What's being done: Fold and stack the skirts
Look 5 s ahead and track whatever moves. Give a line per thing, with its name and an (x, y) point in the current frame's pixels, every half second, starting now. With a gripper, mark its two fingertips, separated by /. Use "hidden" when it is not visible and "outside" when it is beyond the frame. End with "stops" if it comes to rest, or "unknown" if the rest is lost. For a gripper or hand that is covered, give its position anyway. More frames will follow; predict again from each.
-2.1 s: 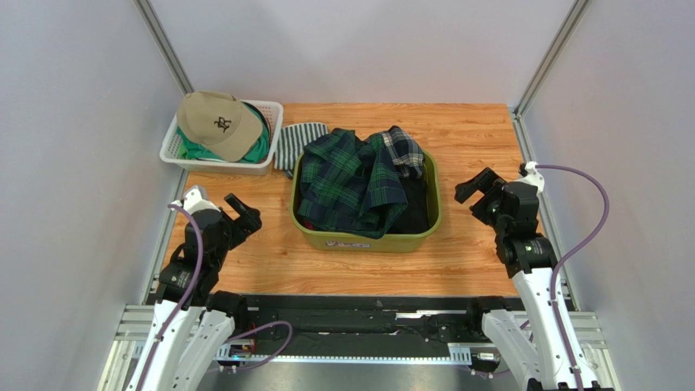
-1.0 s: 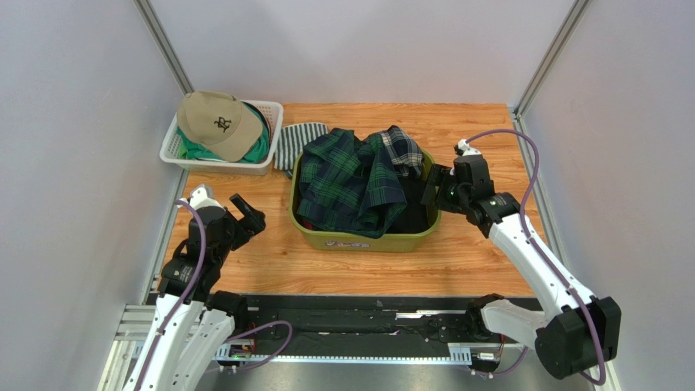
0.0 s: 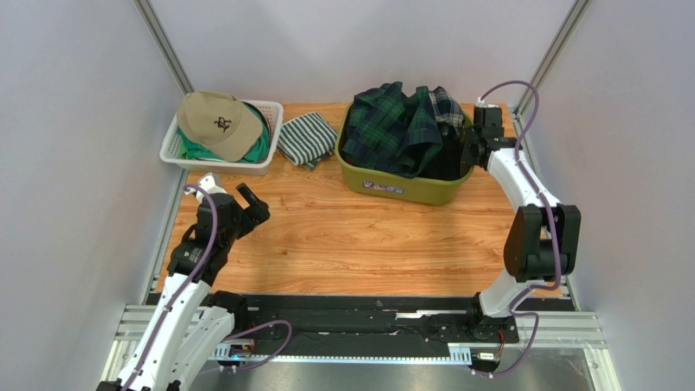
olive green plastic bin: (405, 151) (414, 126) (417, 119) stops
green plaid pleated skirt: (390, 130) (402, 104) (406, 97) (406, 97) (405, 93) (401, 84) (379, 135) (384, 244) (384, 258) stops
left gripper: (240, 186)/(267, 206) (249, 178)/(273, 205) (259, 171)/(281, 198) (255, 168)/(280, 192) (254, 171)/(280, 194) (255, 176)/(282, 198) (250, 183)/(281, 203) (250, 188)/(281, 209) (297, 188)/(312, 220) (313, 186)/(322, 222) (312, 213)/(315, 226)
right gripper: (466, 160)/(474, 162) (472, 128)/(480, 130) (473, 113)/(482, 115) (455, 82)/(473, 92) (427, 67)/(446, 80) (417, 49)/(428, 62) (398, 60)/(405, 67) (410, 162)/(415, 169) (413, 197)/(429, 204) (414, 210)/(433, 216) (417, 239)/(434, 242)

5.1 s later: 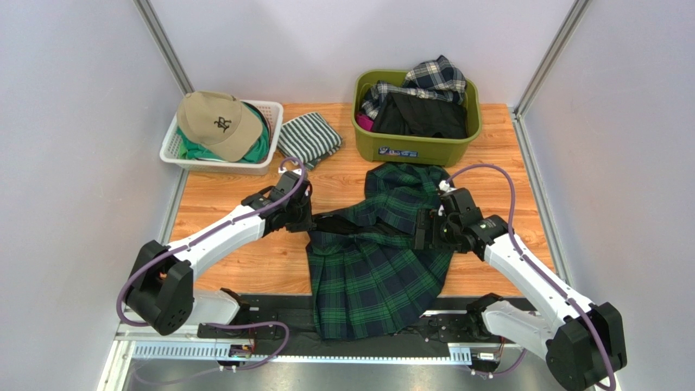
green plaid pleated skirt: (383, 256) (383, 256) (379, 255) (357, 199) (355, 199) (361, 191) (367, 197) (372, 248) (373, 244) (374, 232) (372, 221)
left gripper: (311, 220)/(313, 227) (308, 220)/(310, 227) (303, 219)/(305, 225) (271, 170)/(271, 178) (253, 152)/(253, 160) (264, 172)/(264, 180) (275, 202)/(283, 215) (286, 220)/(311, 250) (323, 198)/(335, 230) (320, 190)/(333, 222) (314, 195)/(320, 228)
right gripper: (418, 247)/(434, 249) (421, 230)/(431, 234) (425, 214)/(431, 220) (439, 167)/(443, 175) (443, 147)/(447, 157) (446, 167)/(450, 175) (450, 194)/(446, 209) (448, 213)/(427, 245) (437, 204)/(423, 233) (440, 188)/(427, 217) (439, 188)/(431, 219)

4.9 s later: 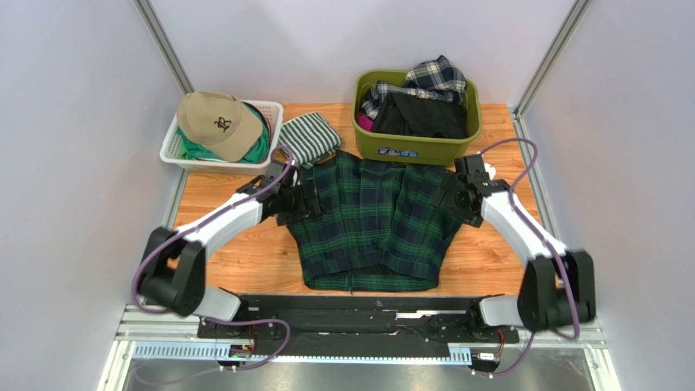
green plaid pleated skirt: (371, 222) (372, 221) (372, 222) (374, 224) (375, 236) stops
left gripper: (311, 182)/(320, 214) (319, 230)/(318, 262) (302, 267)/(308, 271) (302, 266)/(307, 269) (299, 283)/(304, 286) (309, 220)/(310, 259) (260, 183)/(277, 215) (262, 180)/(278, 208) (268, 180)/(282, 206) stops
right gripper: (447, 176)/(437, 205) (420, 225)/(419, 255) (426, 265)/(432, 271) (435, 264)/(441, 269) (439, 279)/(444, 285) (441, 196)/(424, 233) (309, 242)/(325, 273) (275, 280)/(298, 300) (281, 288)/(300, 302) (283, 289)/(298, 300) (295, 286)/(302, 291)

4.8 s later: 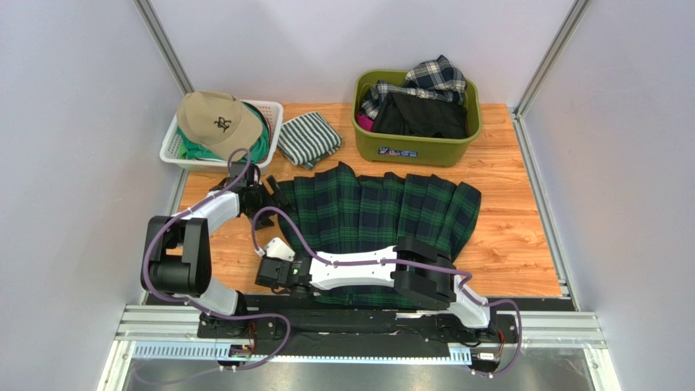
green plaid pleated skirt: (375, 237) (377, 237) (373, 240) (354, 245) (348, 248) (358, 240) (366, 248) (372, 253) stops
left gripper: (271, 177)/(285, 203) (272, 179)/(284, 200) (271, 197)/(273, 202) (254, 195)/(255, 202) (268, 184)/(269, 190) (333, 163)/(336, 168) (377, 181)/(376, 186) (405, 193)/(399, 201) (411, 168)/(404, 196) (398, 158)/(391, 195) (368, 184)/(362, 215)
right gripper: (292, 291)/(300, 296) (300, 278)/(307, 283) (302, 277)/(308, 282) (284, 272)/(291, 278) (302, 270)/(309, 277) (353, 275)/(358, 283) (375, 286)/(380, 293) (387, 292)/(391, 299) (401, 263)/(401, 294) (409, 236)/(404, 275) (369, 251)/(375, 288)

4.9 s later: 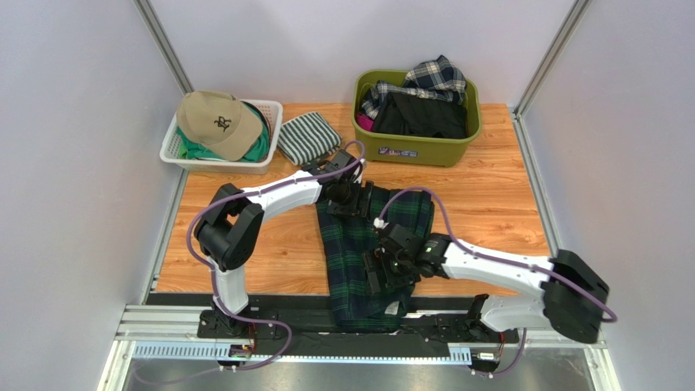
green plaid pleated skirt: (371, 253) (366, 238) (365, 245) (365, 257) (364, 250) (365, 237) (367, 233) (367, 231) (367, 230) (366, 230) (359, 234)
left gripper: (370, 184)/(364, 215) (347, 187)/(345, 219) (339, 204)/(342, 239) (346, 211)/(350, 248) (348, 201)/(349, 237) (339, 199)/(343, 233) (354, 221)/(353, 257) (363, 231)/(357, 267) (361, 223)/(354, 257) (365, 221)/(360, 249) (377, 229)/(372, 256)
right gripper: (368, 255)/(375, 292) (377, 219)/(380, 254) (391, 200)/(391, 238) (409, 210)/(405, 250) (414, 205)/(408, 240) (414, 176)/(410, 211) (431, 189)/(425, 223) (436, 206)/(430, 231) (438, 218)/(435, 231) (435, 215)/(434, 223) (407, 213)/(409, 221)

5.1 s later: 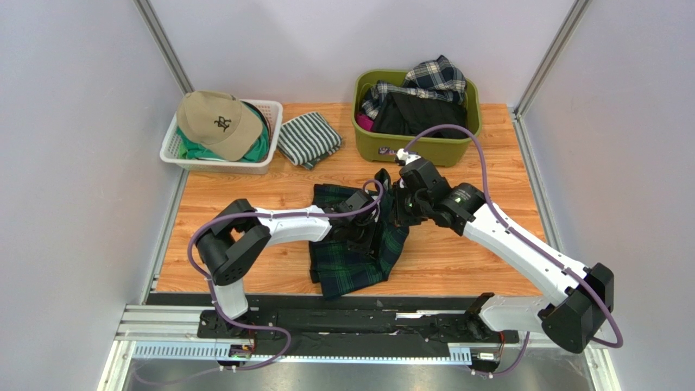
green plaid pleated skirt: (356, 236) (359, 235) (361, 235) (352, 241) (348, 244) (347, 244) (345, 243) (345, 243) (346, 243) (339, 236) (338, 234)
left gripper: (380, 230)/(375, 258) (364, 214)/(364, 247) (312, 216)/(319, 250) (315, 232)/(322, 250) (316, 240)/(323, 250) (305, 224)/(314, 247) (292, 202)/(313, 234) (331, 217)/(345, 253) (340, 220)/(356, 256) (324, 200)/(336, 234) (319, 184)/(327, 218)
right gripper: (396, 215)/(400, 223) (406, 217)/(410, 224) (408, 218)/(413, 225) (371, 227)/(377, 231) (340, 235)/(348, 238) (321, 235)/(333, 244) (336, 194)/(340, 228) (340, 180)/(343, 213) (342, 172)/(343, 205) (367, 196)/(366, 230) (374, 197)/(372, 234)

